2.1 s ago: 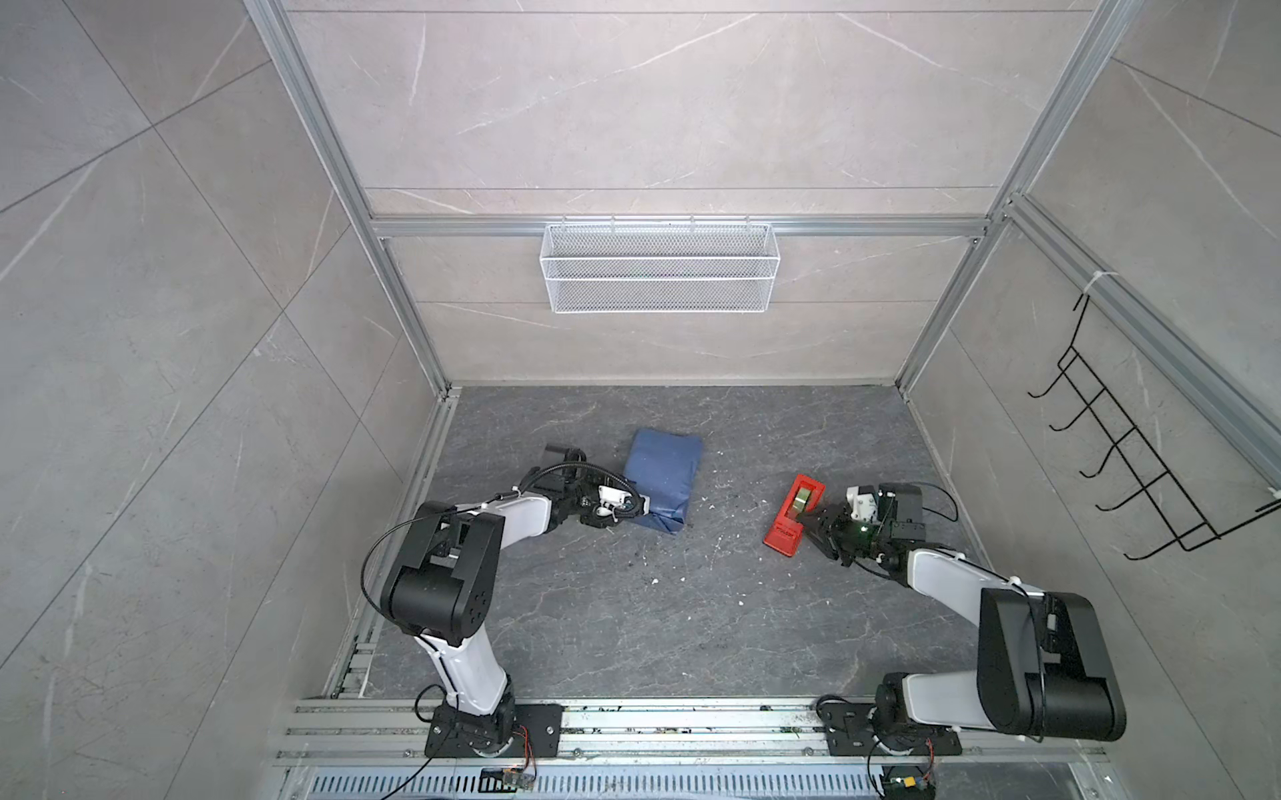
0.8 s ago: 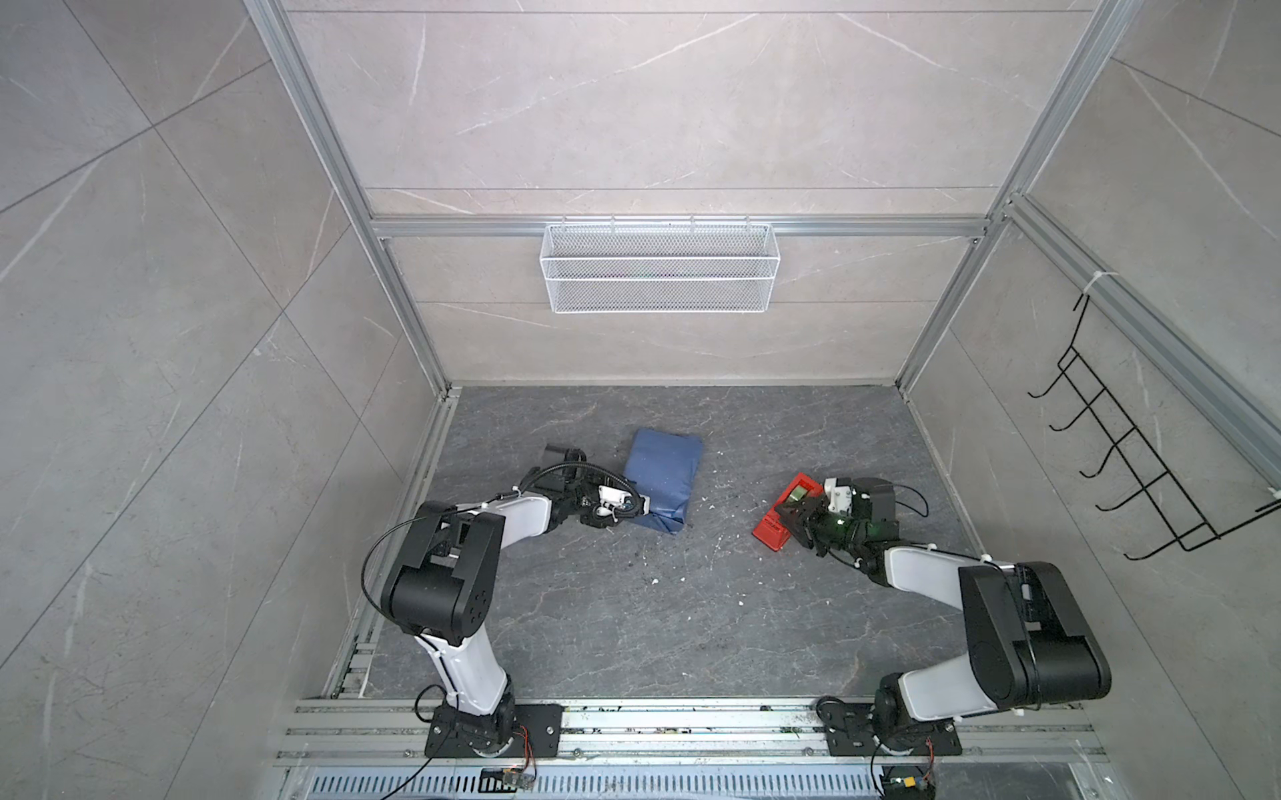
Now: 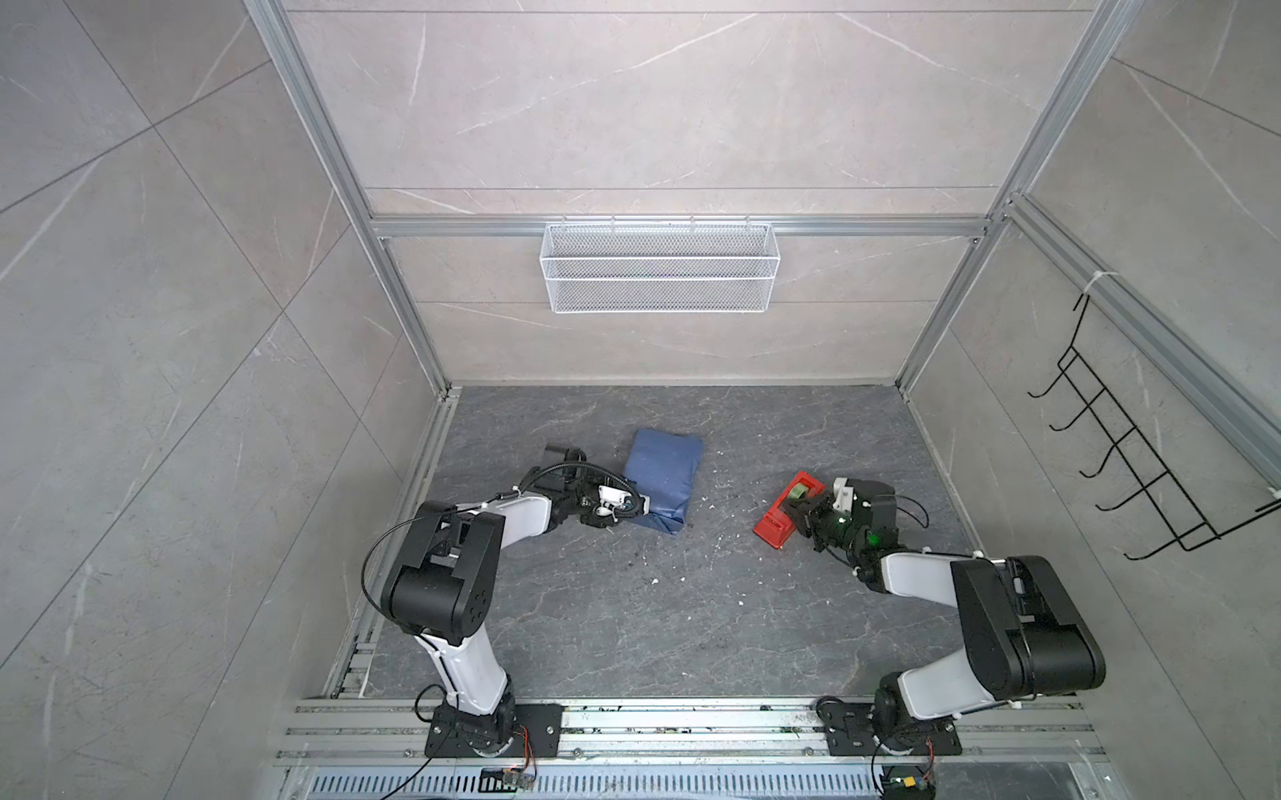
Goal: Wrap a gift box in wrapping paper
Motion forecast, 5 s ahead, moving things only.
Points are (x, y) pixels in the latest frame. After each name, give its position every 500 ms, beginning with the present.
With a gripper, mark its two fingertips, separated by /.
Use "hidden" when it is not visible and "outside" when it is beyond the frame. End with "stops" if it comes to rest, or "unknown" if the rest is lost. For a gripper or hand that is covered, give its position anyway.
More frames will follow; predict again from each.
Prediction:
robot's right gripper: (784, 501)/(784, 502) (784, 471)/(784, 472) (773, 452)/(773, 453) (767, 501)/(767, 501) (763, 542)/(763, 543) (764, 505)/(764, 506) (779, 464)/(780, 465) (776, 482)/(776, 483) (780, 466)/(781, 467) (762, 537)/(762, 538) (759, 560)/(760, 561)

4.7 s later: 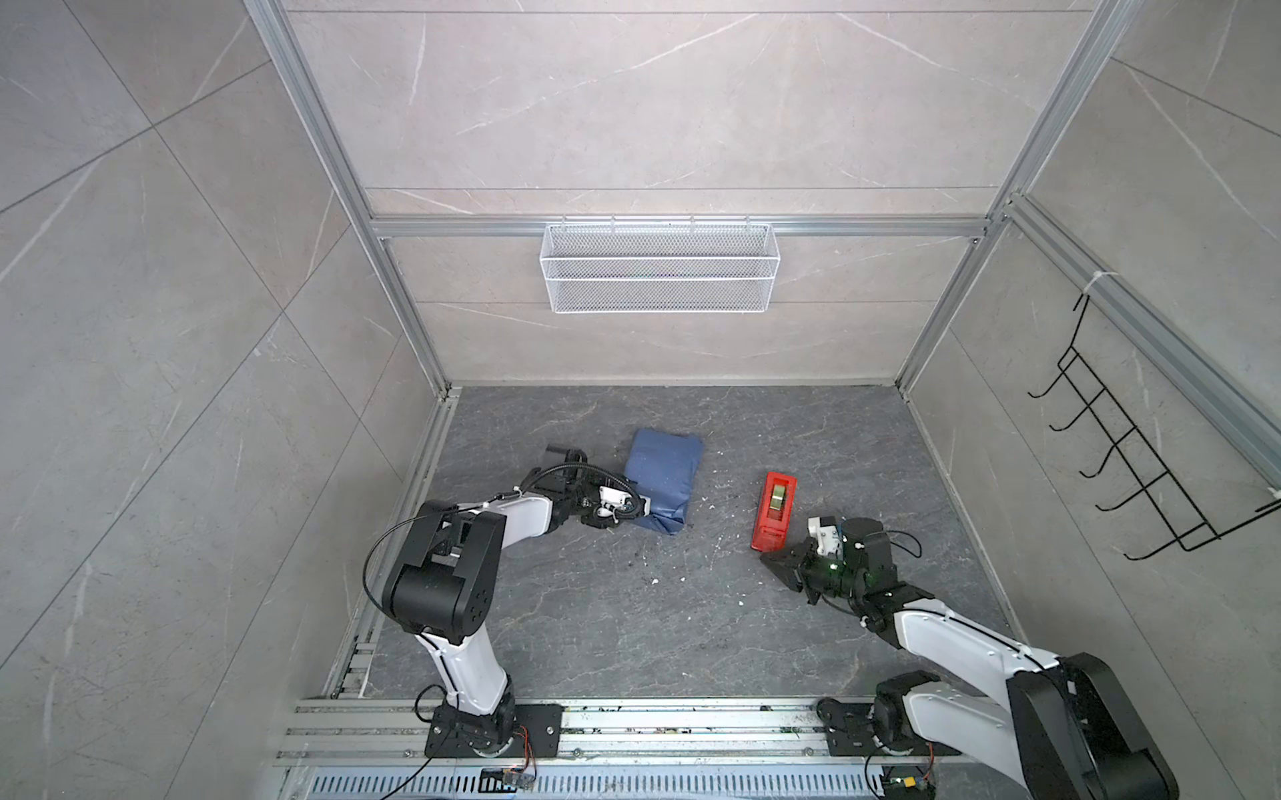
robot's right gripper: (761, 557)/(762, 558) (758, 558)/(758, 558) (753, 530)/(753, 531) (758, 566)/(758, 566) (668, 511)/(669, 511) (650, 508)/(651, 509) (642, 516)/(643, 517) (642, 514)/(646, 519) (641, 509)/(648, 517) (663, 525)/(669, 532) (647, 491)/(647, 492)

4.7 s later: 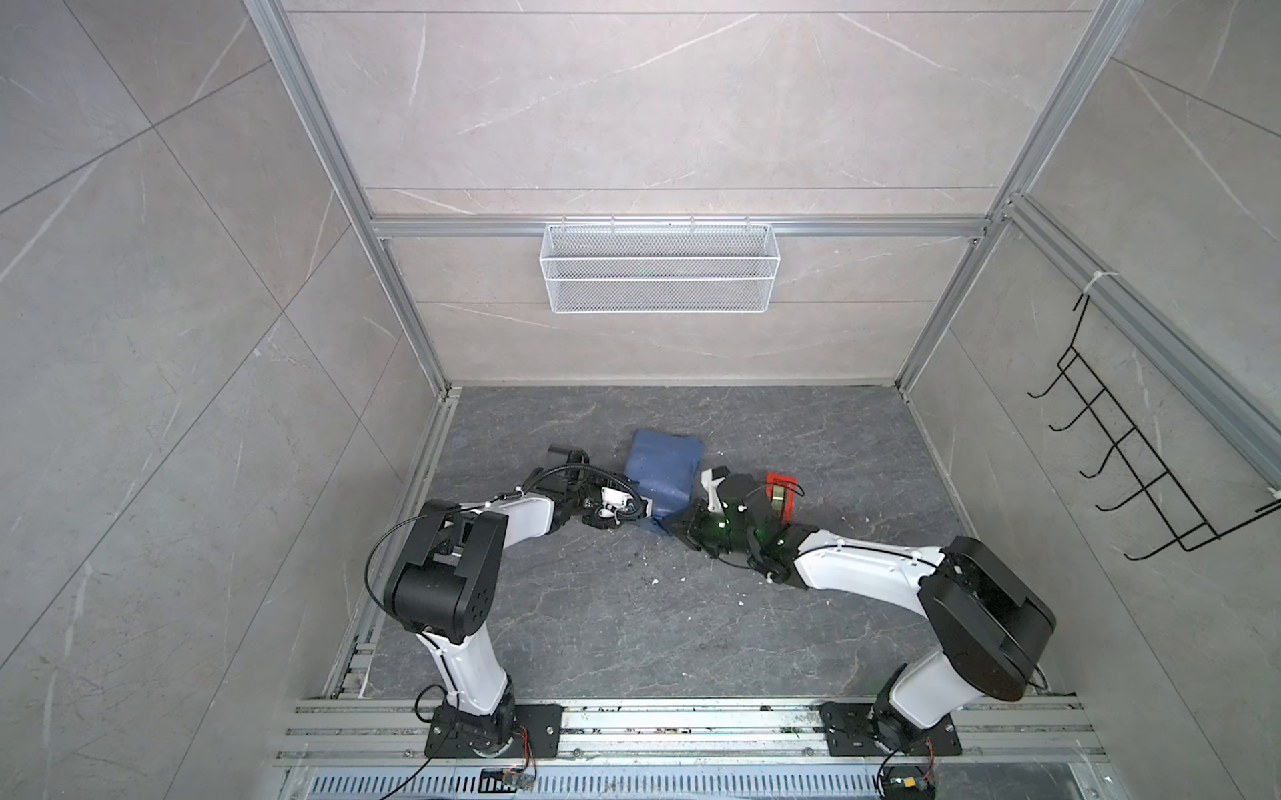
robot's left gripper: (637, 486)/(634, 514) (637, 486)/(634, 514) (637, 486)/(634, 514) (637, 486)/(634, 514) (638, 485)/(634, 514) (638, 485)/(634, 514) (638, 486)/(635, 514) (638, 485)/(635, 514) (640, 485)/(636, 514) (637, 484)/(635, 516) (600, 430)/(627, 467)
robot's right gripper: (663, 520)/(663, 521) (642, 496)/(643, 496) (655, 489)/(656, 490) (641, 513)/(641, 513) (641, 527)/(642, 527) (643, 536)/(644, 536) (649, 525)/(650, 525) (636, 522)/(637, 522) (652, 525)/(653, 525) (672, 528)/(673, 528) (686, 471)/(729, 476)

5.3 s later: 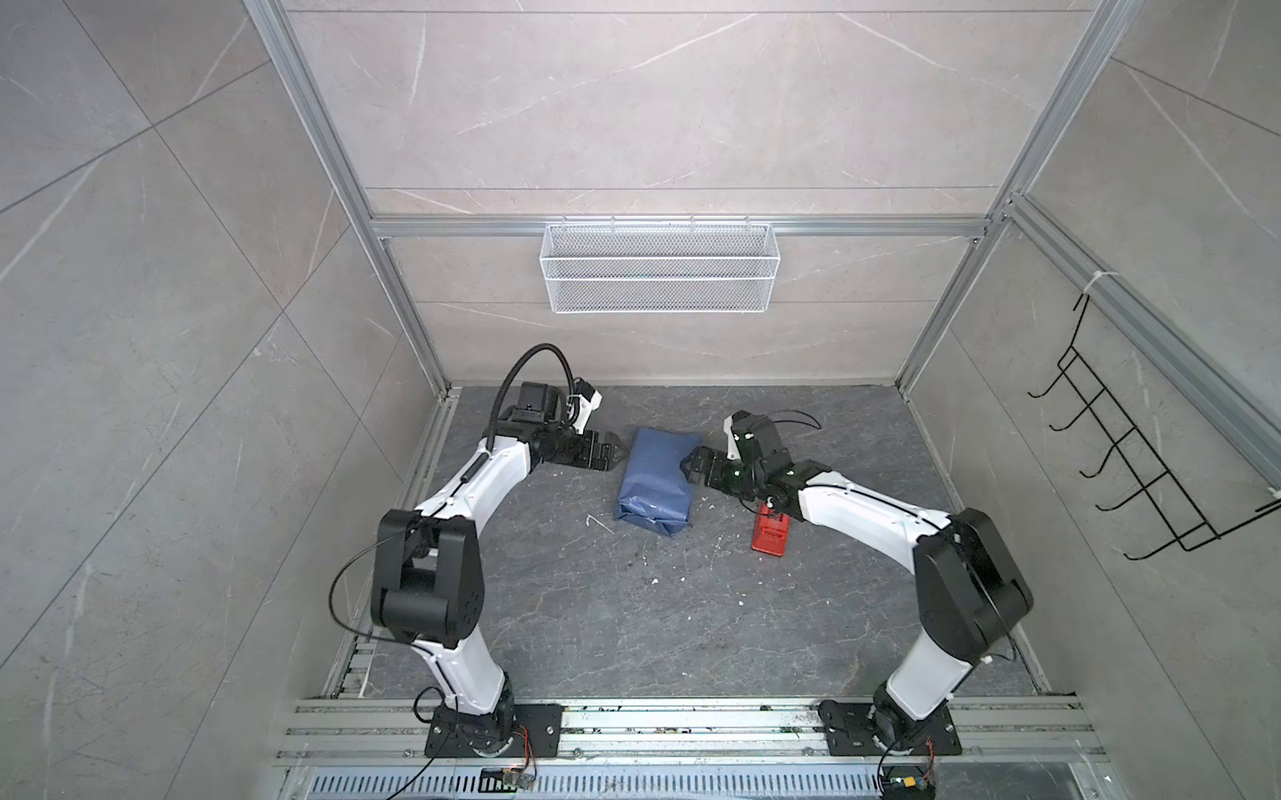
robot's left gripper: (591, 447)/(627, 451) (627, 469)/(651, 452) (632, 458)/(650, 441) (630, 484)/(651, 473) (600, 453)/(628, 451) (628, 434)/(634, 475) (650, 464)/(642, 499) (653, 475)/(649, 491) (655, 484)/(653, 491) (654, 484)/(652, 488) (651, 481)/(645, 497)
robot's right gripper: (682, 465)/(721, 477) (655, 464)/(687, 478) (662, 456)/(692, 468) (668, 501)/(701, 505) (699, 474)/(730, 474) (671, 439)/(673, 438) (654, 472)/(655, 472) (658, 485)/(659, 485) stops

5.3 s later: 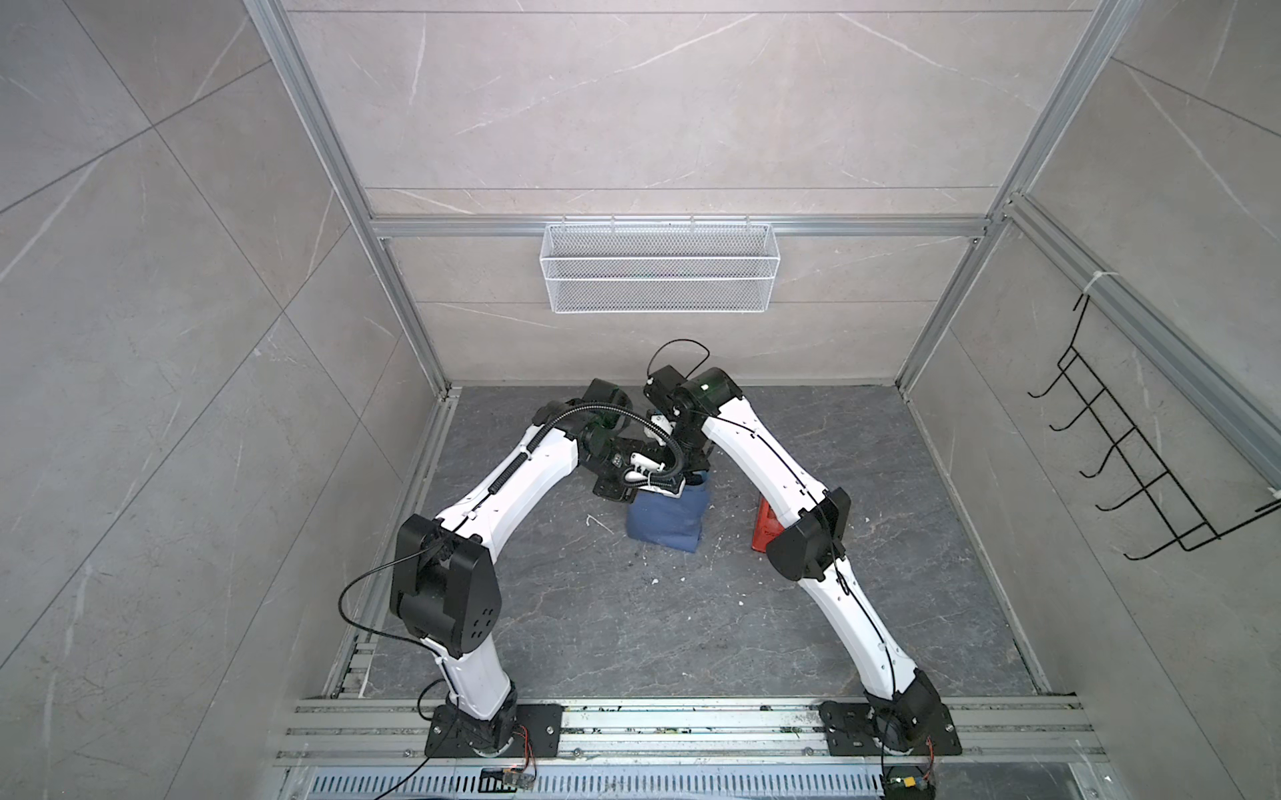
robot's left gripper: (653, 487)/(653, 489) (652, 493)/(651, 493) (651, 496)/(650, 497) (656, 492)/(654, 500) (651, 436)/(655, 482) (565, 484)/(600, 492) (582, 525)/(605, 518) (589, 518)/(609, 511) (607, 487)/(607, 487) (623, 488)/(624, 488) (623, 488)/(624, 488)
robot's right gripper: (661, 490)/(662, 490) (659, 492)/(660, 492) (658, 494)/(659, 494) (655, 486)/(657, 486) (701, 451)/(711, 450) (732, 506)/(737, 507) (699, 537)/(702, 538) (697, 537)/(701, 538) (705, 513)/(706, 514) (705, 501)/(707, 501) (660, 504)/(675, 473)

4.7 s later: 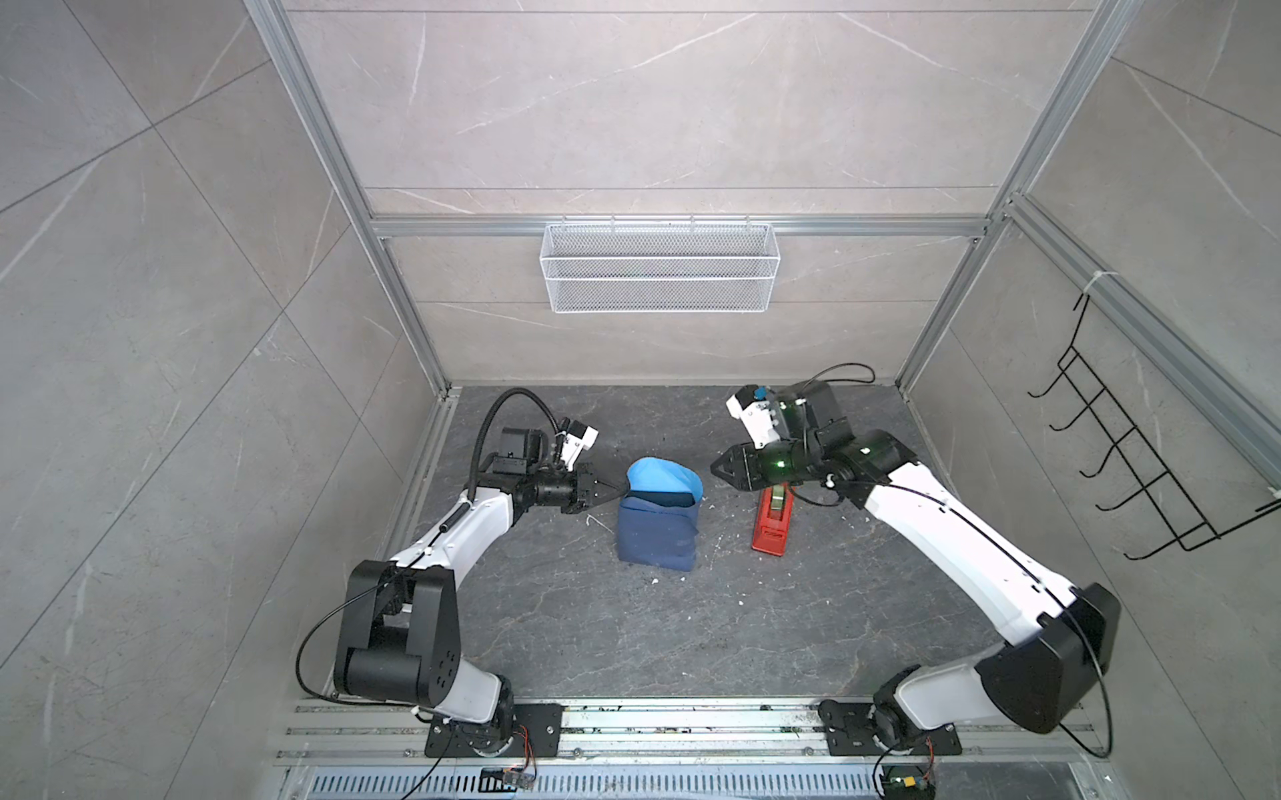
robot's left gripper: (624, 488)/(624, 488) (623, 488)/(624, 488) (623, 488)/(624, 488) (625, 496)/(625, 496) (609, 493)/(609, 493) (631, 497)/(631, 497) (641, 505)/(641, 505) stops
robot's right gripper: (711, 471)/(723, 467) (651, 520)/(658, 486) (647, 537)/(645, 520) (645, 531)/(645, 530) (645, 530)/(645, 529) (647, 537)/(646, 524) (651, 534)/(649, 523) (657, 521)/(656, 494) (639, 479)/(639, 478) (651, 508)/(652, 507) (654, 510)/(654, 509)

